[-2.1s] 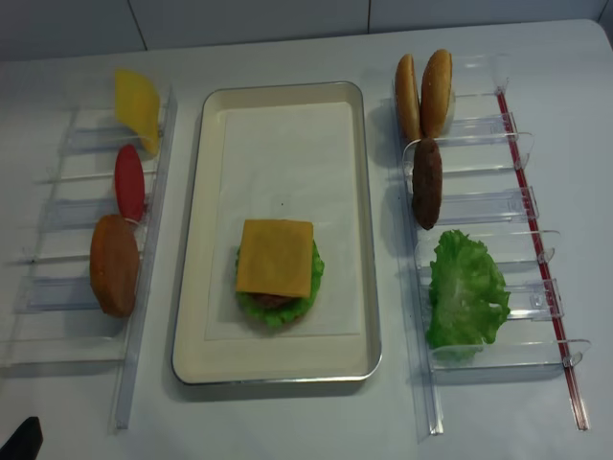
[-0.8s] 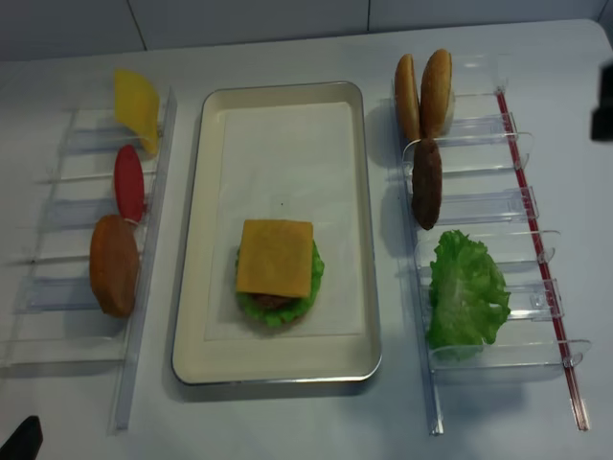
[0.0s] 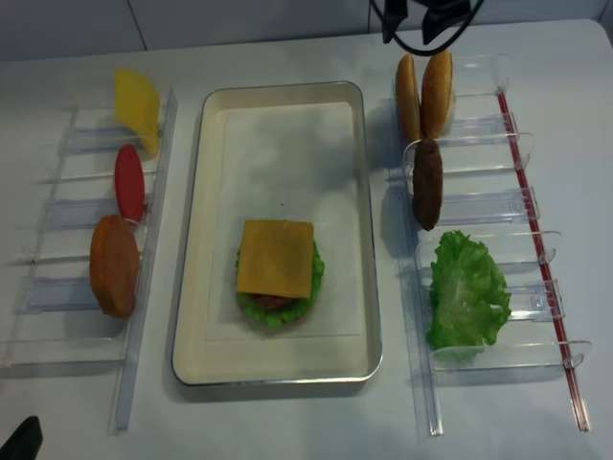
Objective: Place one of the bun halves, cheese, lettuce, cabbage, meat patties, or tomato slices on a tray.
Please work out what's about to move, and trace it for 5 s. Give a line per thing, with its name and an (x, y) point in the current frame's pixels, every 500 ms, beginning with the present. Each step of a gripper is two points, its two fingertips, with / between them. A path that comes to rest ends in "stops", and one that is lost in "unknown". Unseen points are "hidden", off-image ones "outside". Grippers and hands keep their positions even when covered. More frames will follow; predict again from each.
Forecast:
sesame top bun: (408, 99) (408, 99) (407, 99) (391, 108) (363, 122) (336, 137) (297, 180) (255, 229) (252, 235) (260, 225) (260, 233)
right gripper: (386, 41)/(426, 43) (385, 67)/(421, 67) (393, 78)/(415, 78) (380, 89)/(396, 88) (353, 100)/(369, 98) (325, 111)/(342, 107) (290, 154)/(305, 155) (252, 204)/(265, 211) (250, 212)/(262, 222) (258, 202)/(269, 212) (258, 209)/(269, 219)

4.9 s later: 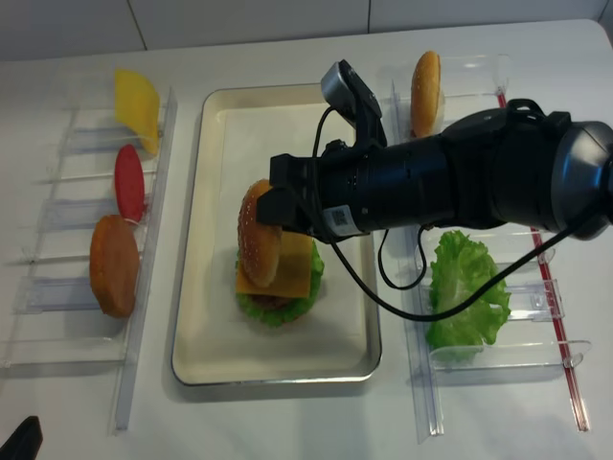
sesame top bun: (260, 233) (261, 233) (263, 233) (267, 237) (269, 242) (265, 244) (265, 245) (264, 248) stops
right gripper: (258, 209)/(269, 219) (260, 209)/(271, 219) (264, 209)/(274, 220) (275, 215)/(283, 228) (282, 220)/(288, 234) (279, 224)/(286, 238) (277, 225)/(285, 238) (276, 229)/(285, 242) (283, 228)/(292, 240) (313, 219)/(323, 225) (392, 237)/(402, 238)

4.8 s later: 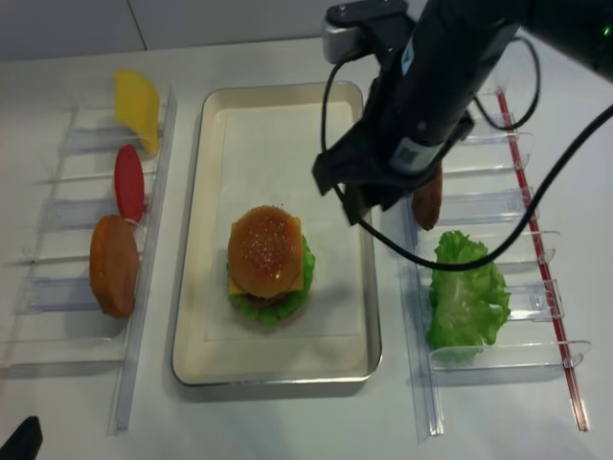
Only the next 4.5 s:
right gripper: (349, 219)/(356, 220) (458, 263)/(470, 265) (581, 333)/(599, 336) outside outside outside outside outside outside outside

